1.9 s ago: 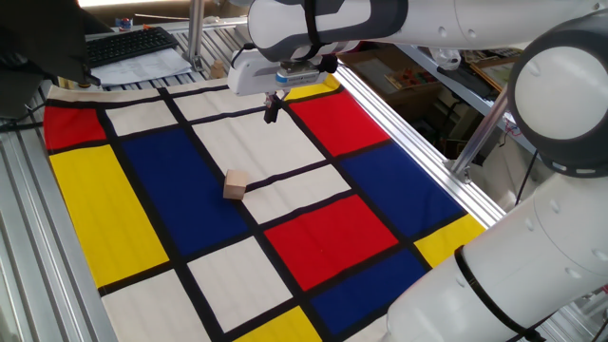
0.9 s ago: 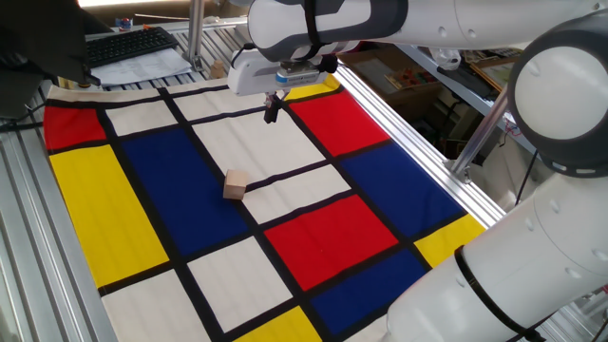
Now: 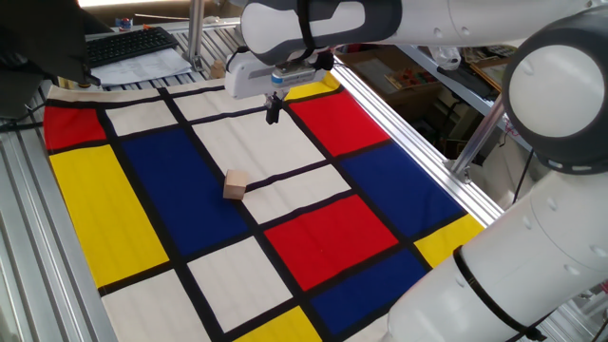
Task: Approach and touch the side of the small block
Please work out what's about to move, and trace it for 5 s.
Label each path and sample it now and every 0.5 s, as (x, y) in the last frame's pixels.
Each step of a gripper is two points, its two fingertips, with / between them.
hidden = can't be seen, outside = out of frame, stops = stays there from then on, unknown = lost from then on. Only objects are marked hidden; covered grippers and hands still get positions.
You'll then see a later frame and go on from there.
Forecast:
gripper: (273, 122)/(273, 122) (272, 123)/(272, 123) (271, 128)/(271, 128) (272, 140)/(272, 140) (278, 149)/(278, 149) (277, 157)/(277, 157) (278, 163)/(278, 163) (275, 169)/(275, 169) (274, 175)/(274, 175) (275, 179)/(275, 179) (268, 185)/(268, 185)

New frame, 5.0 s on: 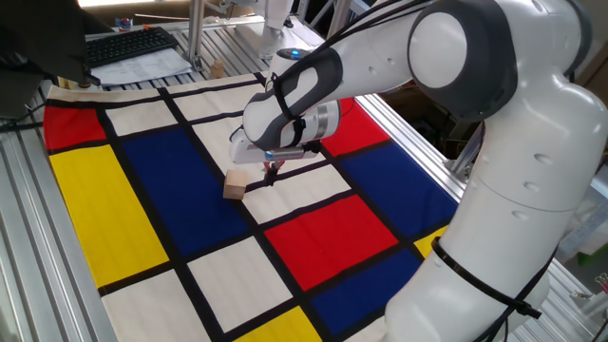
gripper: (269, 184)/(269, 184) (268, 184)/(268, 184) (268, 184)/(268, 184) (268, 184)/(268, 184) (266, 185)/(266, 185) (259, 183)/(259, 183) (255, 186)/(255, 186) (254, 187)/(254, 187) (249, 187)/(249, 187) stops

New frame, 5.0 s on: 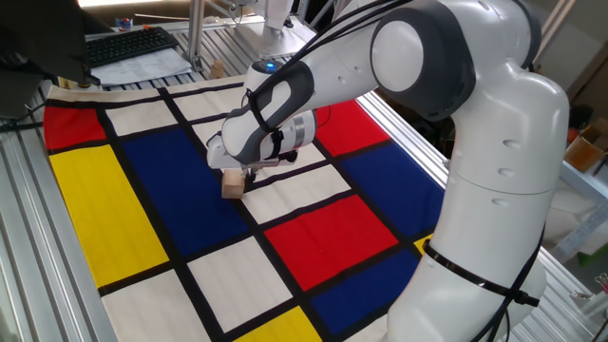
gripper: (248, 189)/(248, 189) (248, 189)/(248, 189) (248, 189)/(248, 189) (248, 189)/(248, 189) (248, 189)/(248, 189) (246, 189)/(246, 189) (246, 189)/(246, 189) (247, 189)/(247, 189) (254, 181)/(254, 181) (267, 168)/(267, 168) (277, 157)/(277, 157)

